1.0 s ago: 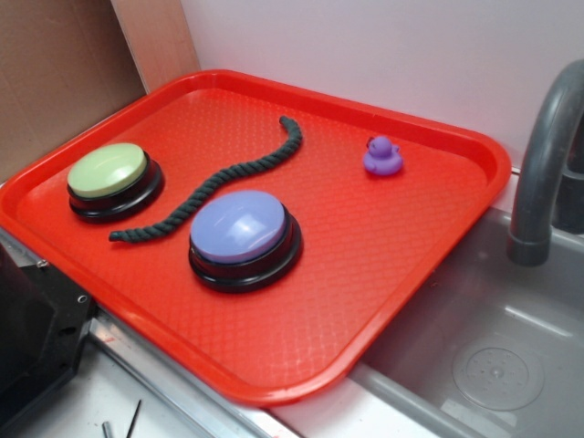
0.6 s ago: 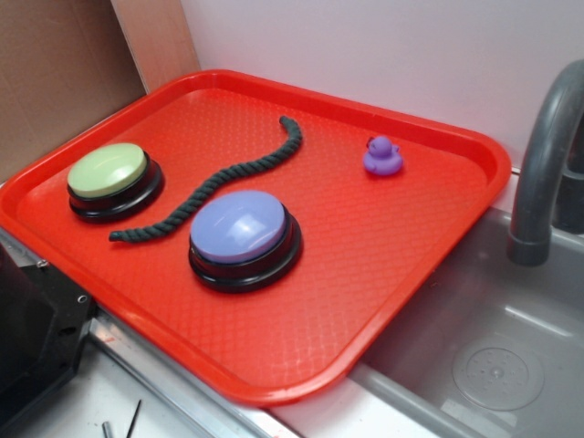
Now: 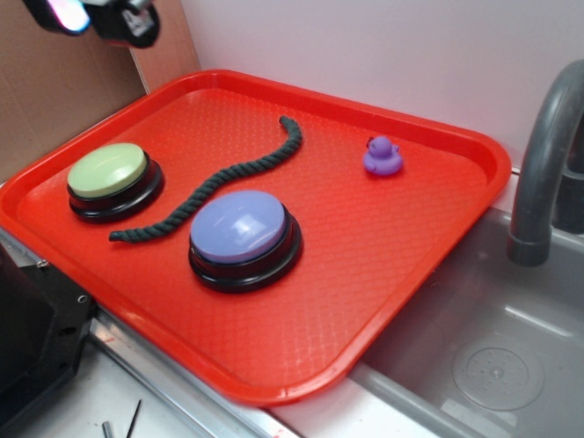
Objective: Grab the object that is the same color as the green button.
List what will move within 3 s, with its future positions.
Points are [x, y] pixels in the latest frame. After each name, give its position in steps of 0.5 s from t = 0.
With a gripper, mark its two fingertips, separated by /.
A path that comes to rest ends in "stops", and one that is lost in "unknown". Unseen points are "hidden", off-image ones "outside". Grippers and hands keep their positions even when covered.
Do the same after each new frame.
dark green rope: [215, 181] [215, 181] [215, 181] [218, 183] [221, 186] [208, 145] [186, 75]
robot's right gripper: [88, 32]/[144, 41] [177, 96]/[232, 109] [197, 149]/[249, 165] [216, 164]/[263, 185] [233, 174]/[255, 184] [221, 165]/[235, 170] [199, 45]/[216, 46]

